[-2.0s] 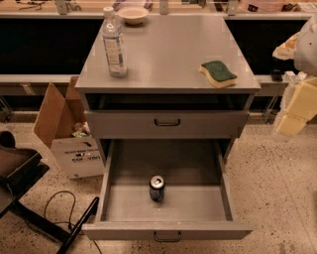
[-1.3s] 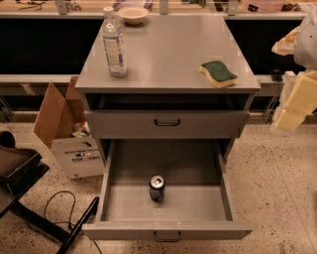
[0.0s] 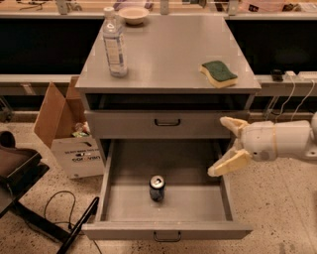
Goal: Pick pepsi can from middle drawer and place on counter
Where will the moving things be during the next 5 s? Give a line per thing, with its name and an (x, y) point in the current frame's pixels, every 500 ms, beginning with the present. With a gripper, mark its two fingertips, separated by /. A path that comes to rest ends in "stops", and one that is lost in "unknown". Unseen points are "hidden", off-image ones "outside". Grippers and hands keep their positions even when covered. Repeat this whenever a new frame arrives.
blue pepsi can: (157, 189) (157, 189) (157, 189) (157, 189) (157, 189) (157, 189) (157, 189) (152, 191) (150, 191) (151, 189) (153, 181)
robot gripper: (221, 120)/(209, 173) (216, 123)/(204, 176) (204, 136)/(192, 186) (189, 153)/(177, 199) (178, 161)/(166, 204) (168, 162)/(156, 205) (158, 168)/(146, 207) (150, 176)/(144, 200) (147, 179)/(143, 197) (148, 175)/(143, 195) (150, 166)/(142, 187)

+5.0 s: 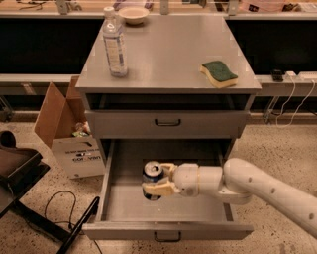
blue pepsi can: (153, 181) (159, 143) (163, 95) (168, 58) (175, 42) (178, 31) (181, 16) (180, 14) (180, 17) (181, 24) (182, 30)
robot gripper: (150, 166)/(142, 187) (156, 127)/(146, 146) (161, 80)/(148, 95) (167, 44)/(152, 58) (173, 29)/(159, 42) (177, 18)/(163, 29) (179, 4)/(167, 12) (178, 3)/(166, 11) (179, 7)/(167, 14) (180, 14)/(169, 21) (181, 19)/(170, 26)

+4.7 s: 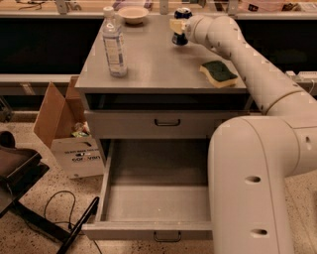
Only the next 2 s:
robot gripper: (181, 16)/(170, 23) (182, 20)/(171, 27) (183, 20)/(168, 28) (184, 19)/(164, 29) (185, 17)/(160, 30)

